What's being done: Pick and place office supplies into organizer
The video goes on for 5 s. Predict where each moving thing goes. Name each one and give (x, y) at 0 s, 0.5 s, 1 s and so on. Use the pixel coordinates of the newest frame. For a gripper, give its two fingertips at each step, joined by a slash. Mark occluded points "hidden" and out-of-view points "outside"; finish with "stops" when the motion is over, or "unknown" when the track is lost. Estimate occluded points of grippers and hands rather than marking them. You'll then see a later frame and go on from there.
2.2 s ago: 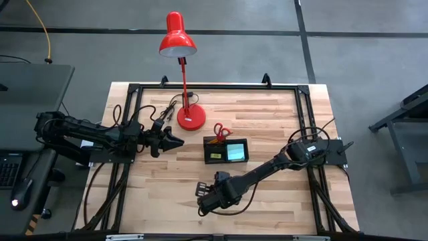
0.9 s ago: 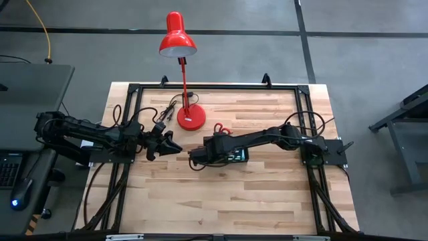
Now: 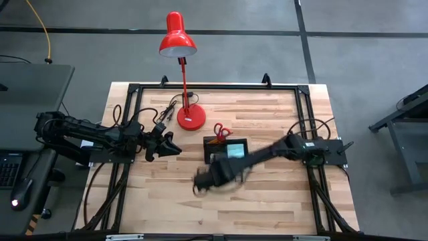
robot's right gripper: (216, 174)/(220, 174) (195, 197)/(199, 198) (182, 214)/(186, 215) (192, 229)/(201, 233) (191, 216)/(200, 220) (191, 226)/(200, 229) (194, 223)/(202, 226) (196, 223)/(204, 227) (195, 225)/(204, 229) (203, 227)/(204, 227) (196, 227)/(204, 228)

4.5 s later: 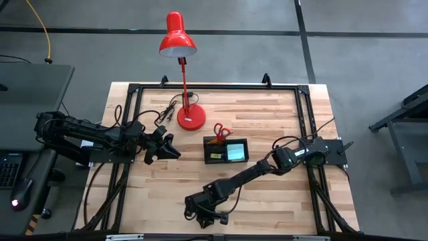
robot's left gripper: (180, 156)/(178, 158) (180, 155)/(178, 157) (180, 156)/(178, 157) (181, 155)/(179, 157) (181, 154)/(179, 156) (181, 155)/(179, 157) (180, 155)/(179, 157) (178, 159)/(176, 161) (173, 163)/(171, 165) (166, 156)/(162, 158) (166, 153)/(162, 155)
robot's right gripper: (203, 227)/(204, 227) (196, 227)/(204, 228) (195, 219)/(204, 220) (199, 222)/(206, 223) (203, 221)/(203, 221) (202, 220)/(202, 220) (201, 213)/(201, 213) (200, 188)/(200, 188) (184, 185)/(184, 185) (168, 184)/(168, 184) (198, 160)/(198, 160)

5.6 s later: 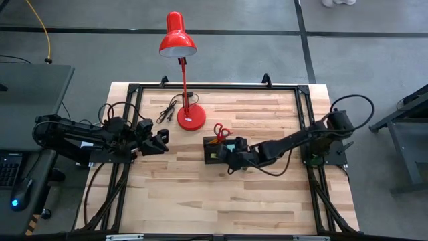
robot's left gripper: (168, 150)/(164, 152) (167, 150)/(164, 152) (167, 151)/(163, 152) (167, 151)/(163, 153) (168, 152)/(165, 154) (174, 155)/(171, 157) (178, 152)/(176, 154) (164, 151)/(160, 153) (151, 145)/(147, 148) (156, 141)/(153, 145) (151, 138)/(149, 143)
robot's right gripper: (218, 156)/(218, 156) (218, 157)/(218, 157) (216, 157)/(217, 158) (214, 159)/(220, 162) (215, 158)/(221, 163) (207, 161)/(213, 165) (204, 160)/(209, 163) (200, 156)/(204, 154) (194, 160)/(192, 156) (247, 149)/(246, 144) (273, 140)/(270, 135)

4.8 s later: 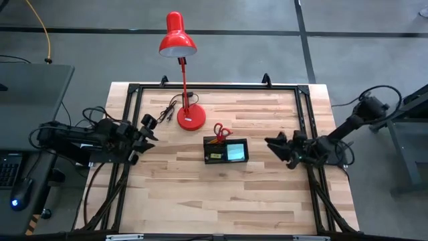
robot's left gripper: (158, 140)/(155, 145) (151, 138)/(149, 143) (153, 130)/(152, 135) (157, 130)/(156, 135) (162, 139)/(161, 144) (169, 141)/(169, 145) stops
robot's right gripper: (265, 145)/(263, 140) (278, 141)/(276, 134) (281, 150)/(278, 143) (287, 141)/(284, 133) (284, 149)/(281, 141) (275, 159)/(273, 150) stops

